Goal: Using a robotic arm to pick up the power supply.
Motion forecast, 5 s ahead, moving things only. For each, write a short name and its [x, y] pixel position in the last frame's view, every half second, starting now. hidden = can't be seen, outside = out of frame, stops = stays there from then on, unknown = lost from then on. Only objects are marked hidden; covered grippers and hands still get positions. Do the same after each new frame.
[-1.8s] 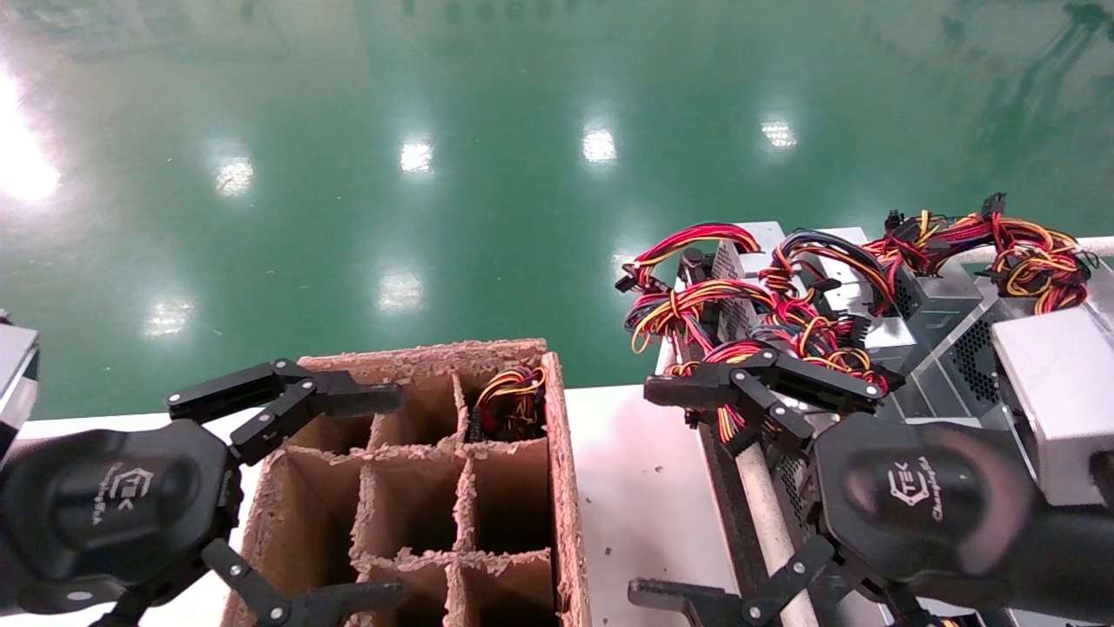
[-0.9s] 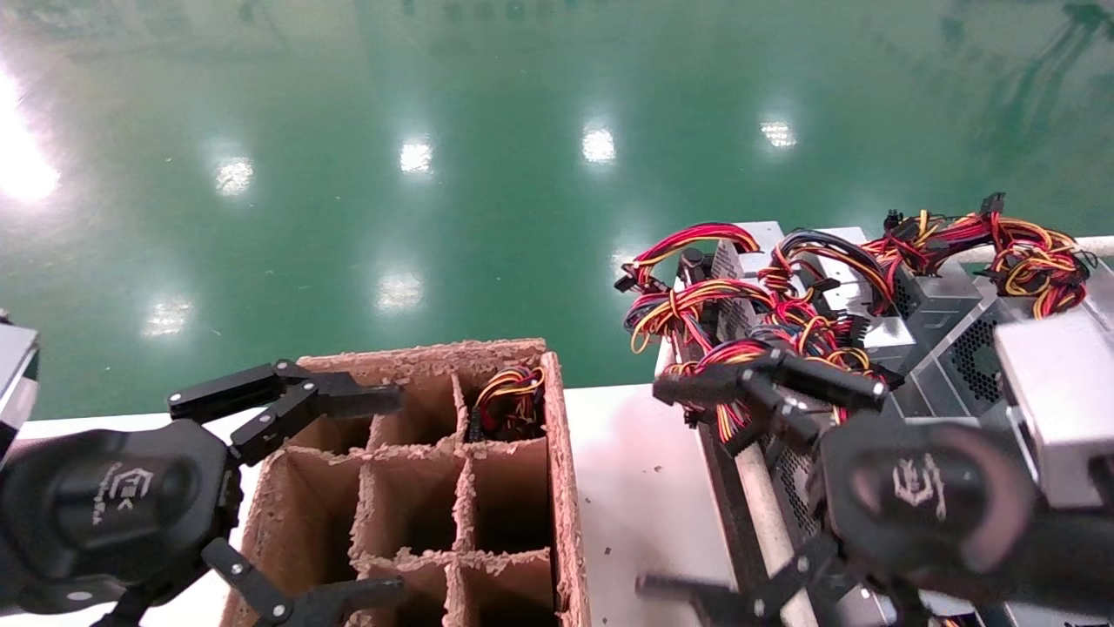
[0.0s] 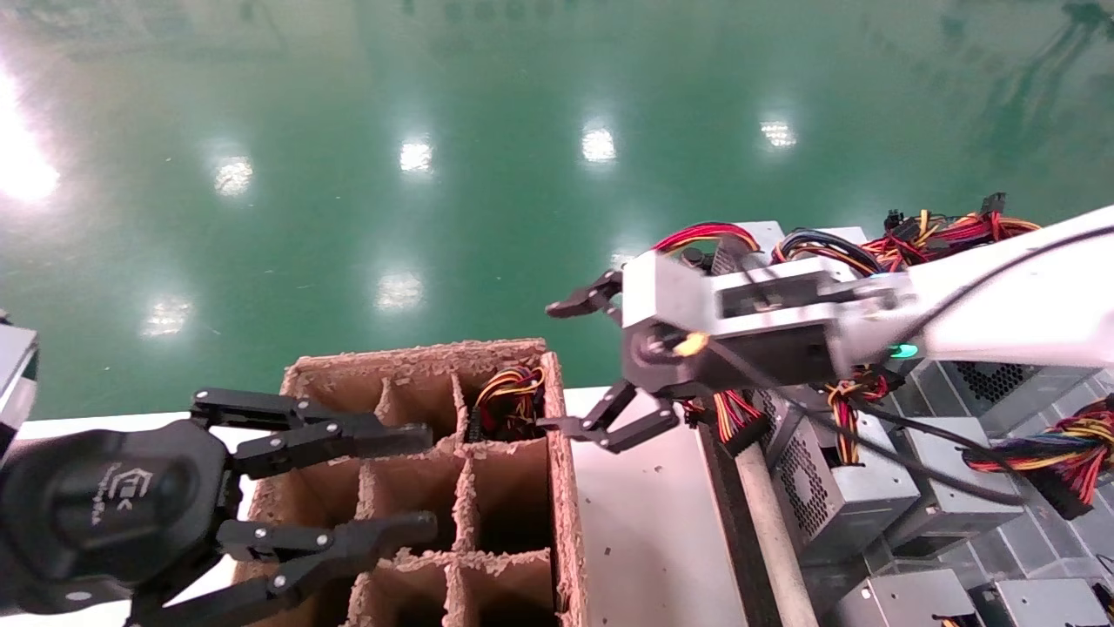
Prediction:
grey power supply with colored cables: [510, 435] [510, 435] [510, 435] [511, 436] [513, 437] [515, 437] [512, 435] [505, 427] [508, 388] [595, 271] [682, 154]
robot's right gripper: [576, 380] [551, 379] [542, 392] [534, 390] [538, 404] [535, 395] [529, 374] [519, 354] [524, 249] [535, 57] outside

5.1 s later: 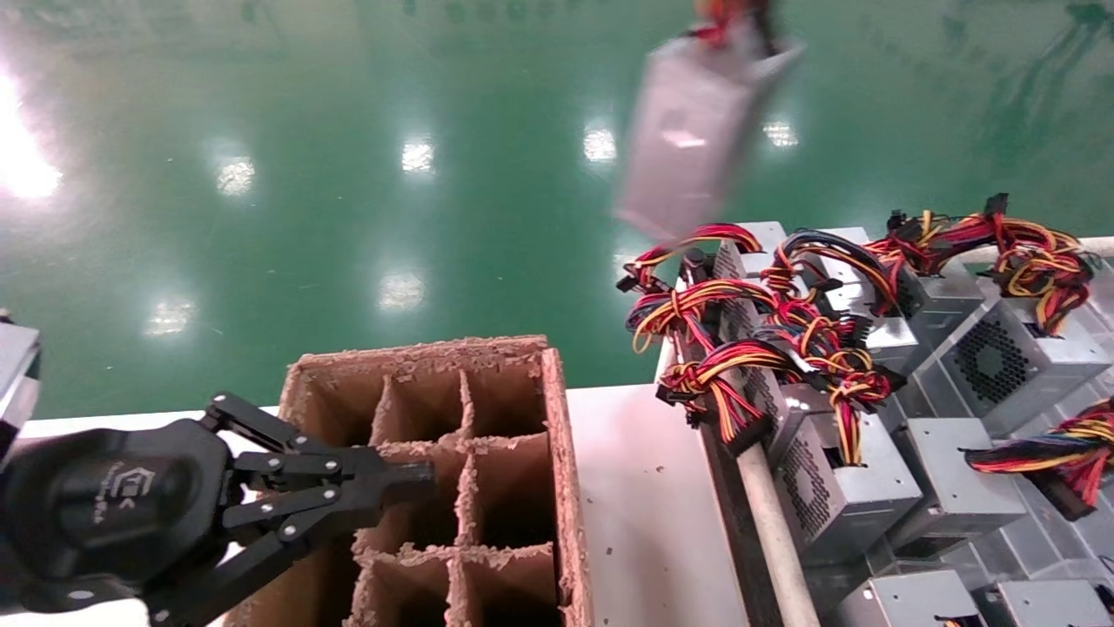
grey power supply with colored cables: [700, 131] [940, 183] [1065, 258] [1079, 317] [1060, 358] [1054, 383] [1070, 383] [1062, 373] [1022, 342] [996, 322] [982, 328]

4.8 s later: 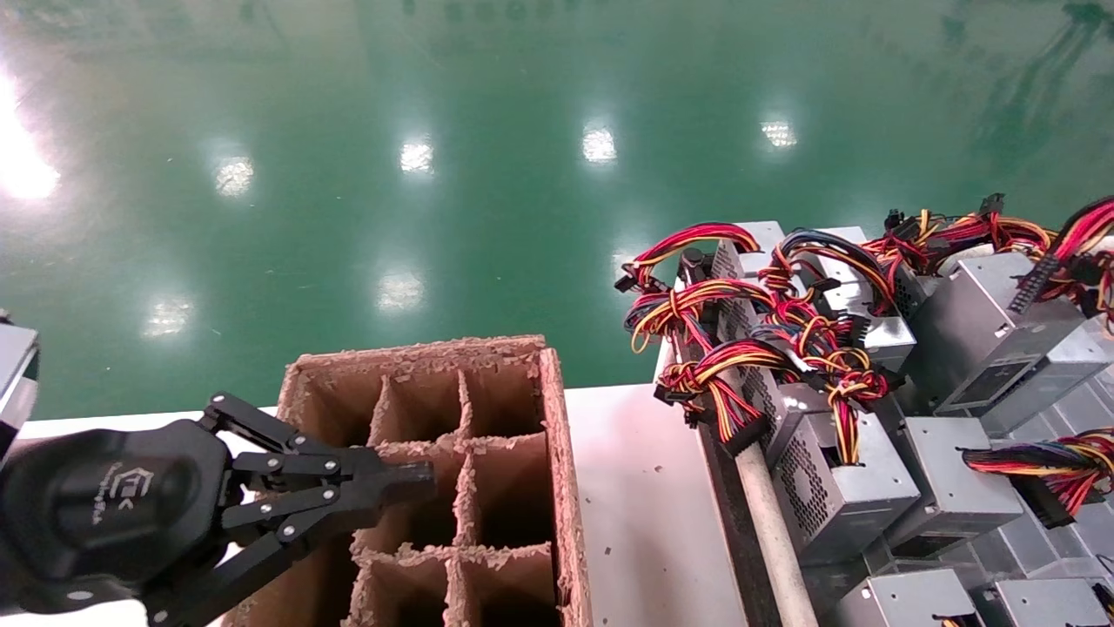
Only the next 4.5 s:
grey power supply with colored cables: [989, 327] [972, 330] [961, 333] [958, 340] [955, 347] [950, 355] [946, 364] stops
robot's right gripper: outside [1069, 224] [1067, 232] [1049, 219] [1087, 253] [1080, 260] [1021, 202] [852, 247] [743, 339] [682, 453]

